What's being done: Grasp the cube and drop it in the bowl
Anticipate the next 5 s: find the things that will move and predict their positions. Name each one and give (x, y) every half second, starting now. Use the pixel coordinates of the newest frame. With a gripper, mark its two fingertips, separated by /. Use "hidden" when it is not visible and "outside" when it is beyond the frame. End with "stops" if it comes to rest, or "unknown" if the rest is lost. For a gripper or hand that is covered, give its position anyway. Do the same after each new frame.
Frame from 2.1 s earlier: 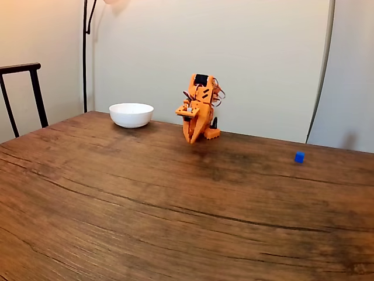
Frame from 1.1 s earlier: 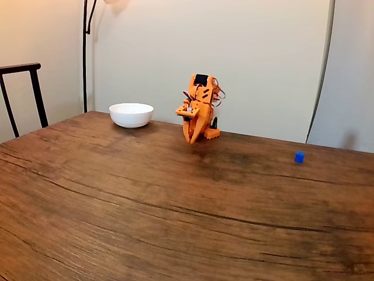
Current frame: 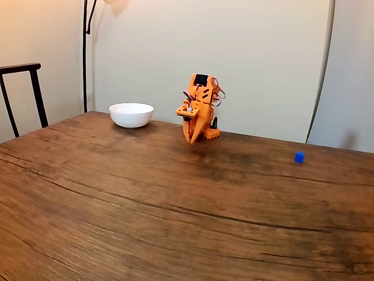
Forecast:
gripper: (190, 140)/(190, 140) (190, 140)/(190, 140) (190, 140)/(190, 140) (190, 140)/(190, 140) (190, 140)/(190, 140) (191, 140)/(190, 140) (213, 127)/(212, 127) (252, 101)/(252, 101) (259, 83)/(259, 83) (270, 77)/(270, 77) (287, 80)/(287, 80)

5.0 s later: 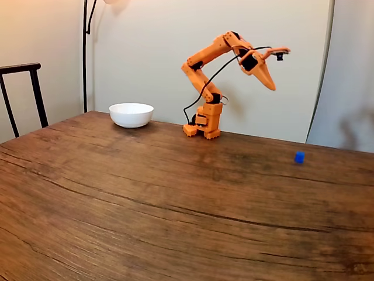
gripper: (287, 80)/(287, 80) (302, 91)/(301, 91) (313, 104)/(313, 104) (313, 123)/(311, 127) (313, 135)/(313, 141) (317, 138)/(319, 146) (315, 147)/(319, 154) (316, 149)/(319, 156) (316, 149)/(319, 156) (317, 152)/(320, 158) (320, 153)/(324, 159)

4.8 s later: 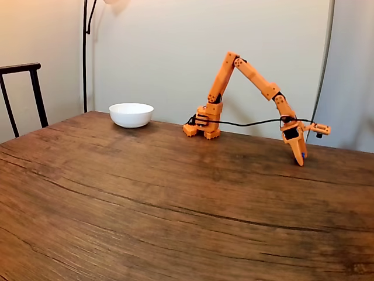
small blue cube: (300, 157) (300, 157) (299, 157) (297, 155) (292, 153) (276, 131) (257, 103) (217, 94) (176, 84) (136, 75) (136, 87)
gripper: (321, 153)/(324, 158) (318, 154)/(321, 160) (317, 155)/(318, 157) (313, 157)/(314, 159) (315, 156)/(313, 158) (316, 138)/(312, 140) (278, 101)/(270, 102) (220, 82)/(212, 83) (138, 63)/(138, 66) (122, 69)/(126, 73) (123, 81)/(127, 84)

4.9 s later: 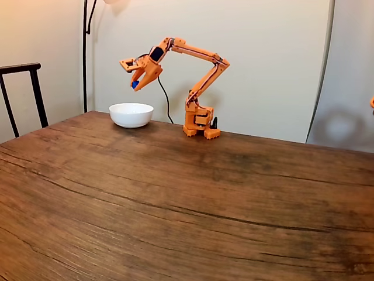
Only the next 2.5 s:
small blue cube: (136, 85) (136, 94) (130, 115) hidden hidden hidden
gripper: (122, 79)/(126, 83) (122, 88)/(126, 92) (122, 89)/(130, 96) (127, 91)/(133, 96) (154, 79)/(152, 82) (182, 93)/(181, 93)

